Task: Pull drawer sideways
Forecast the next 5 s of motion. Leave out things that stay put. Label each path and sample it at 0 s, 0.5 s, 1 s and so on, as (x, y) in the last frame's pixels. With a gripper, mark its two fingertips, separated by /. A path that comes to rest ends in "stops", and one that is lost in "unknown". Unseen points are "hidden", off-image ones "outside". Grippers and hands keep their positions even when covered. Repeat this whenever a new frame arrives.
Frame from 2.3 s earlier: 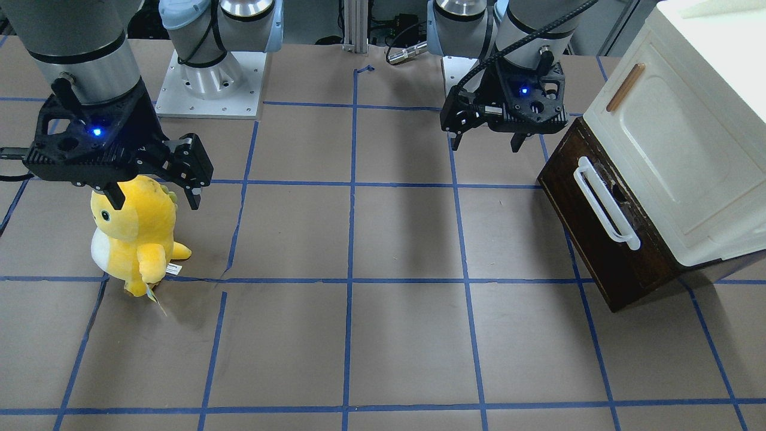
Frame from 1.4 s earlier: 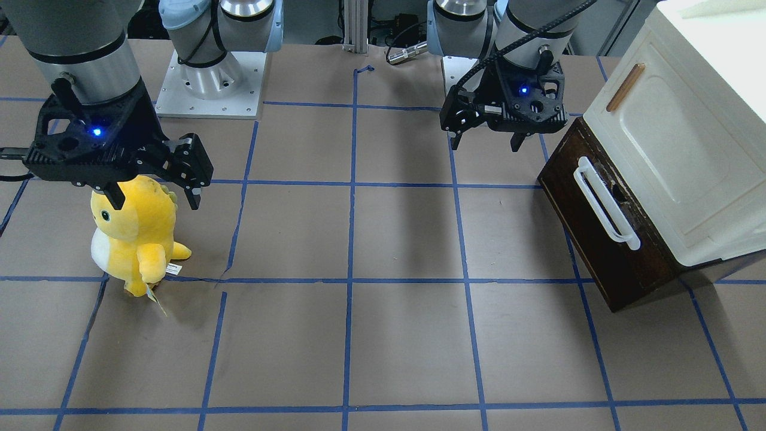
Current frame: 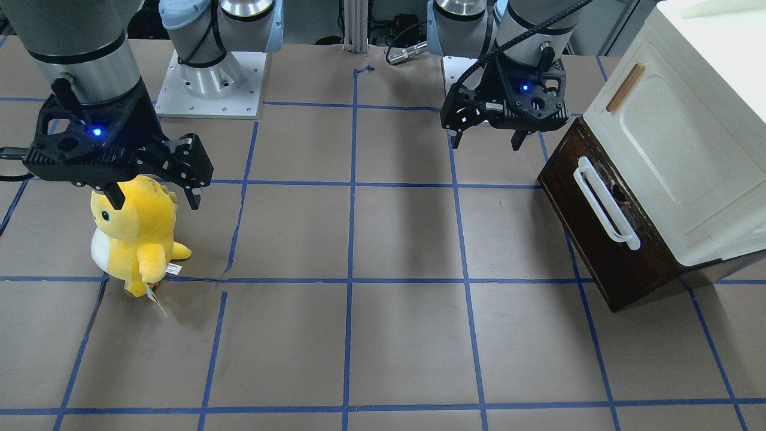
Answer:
robot's left gripper: (511, 148)/(456, 147) (511, 148)/(456, 147) (511, 148)/(456, 147) (511, 148)/(456, 148) (511, 148)/(457, 148) (511, 149)/(457, 148) (512, 149)/(457, 149) (525, 157)/(475, 166) (541, 163)/(498, 184) (557, 170)/(515, 192) (580, 180)/(540, 202)

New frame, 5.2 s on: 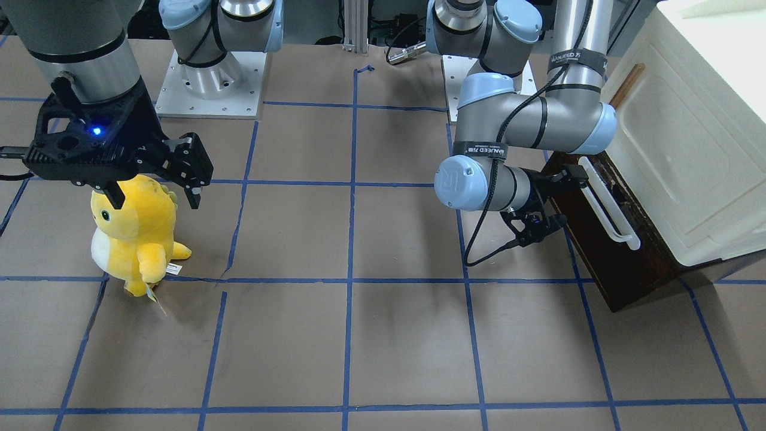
dark wooden drawer with white handle: (630, 206) (628, 206) (627, 207) (626, 207) (622, 208) (618, 210) (616, 210) (614, 211) (611, 211) (607, 211) (603, 212)
robot's left gripper: (582, 183)/(544, 205) (598, 178)/(565, 198) (595, 182)/(577, 193) (586, 185)/(577, 191) (578, 187)/(572, 192) (573, 189)/(567, 194) (572, 189)/(565, 194) (570, 189)/(563, 194) (563, 190)/(556, 195) (556, 191)/(550, 195) (550, 191)/(544, 195)

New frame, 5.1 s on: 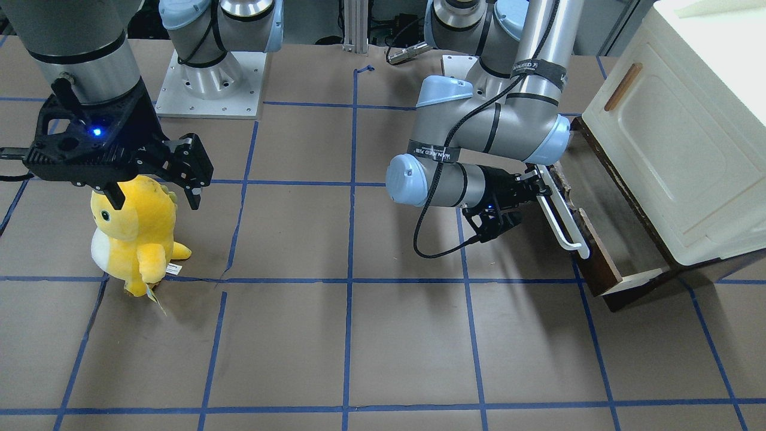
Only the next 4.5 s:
robot's left gripper: (549, 191)/(543, 195) (545, 191)/(538, 195) (543, 191)/(537, 195) (541, 191)/(534, 195) (534, 191)/(528, 195) (538, 191)/(532, 195) (539, 191)/(531, 196) (547, 182)/(515, 203) stops

